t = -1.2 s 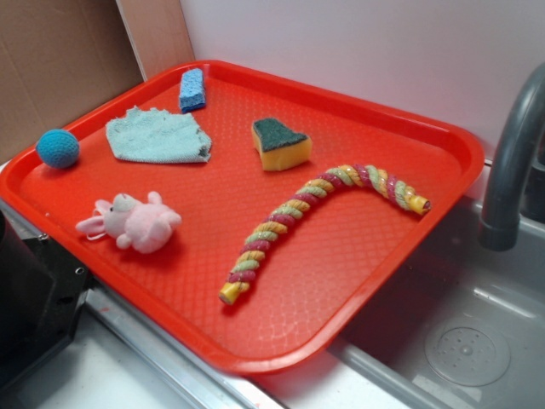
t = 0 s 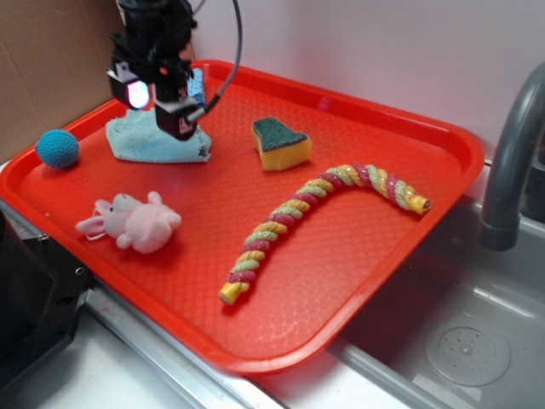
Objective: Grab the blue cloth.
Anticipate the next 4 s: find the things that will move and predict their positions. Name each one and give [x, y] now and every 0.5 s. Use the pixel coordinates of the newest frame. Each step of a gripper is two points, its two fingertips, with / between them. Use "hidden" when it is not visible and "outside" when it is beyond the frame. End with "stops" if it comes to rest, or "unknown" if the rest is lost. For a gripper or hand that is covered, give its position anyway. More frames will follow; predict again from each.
light blue cloth: [158, 137] [158, 137] [158, 137] [158, 137] [149, 137] [126, 137] [114, 137] [106, 118] [75, 61]
blue dimpled ball: [58, 149] [58, 149] [58, 149] [58, 149] [57, 150] [53, 151] [47, 152] [44, 149] [62, 138]
robot's right gripper: [141, 116]/[180, 137] [149, 124]/[181, 149] [152, 120]/[176, 148] [176, 150]/[194, 181] [199, 142]/[214, 170] [180, 136]/[190, 150] [140, 146]/[148, 153] [127, 86]/[139, 95] outside/[106, 5]

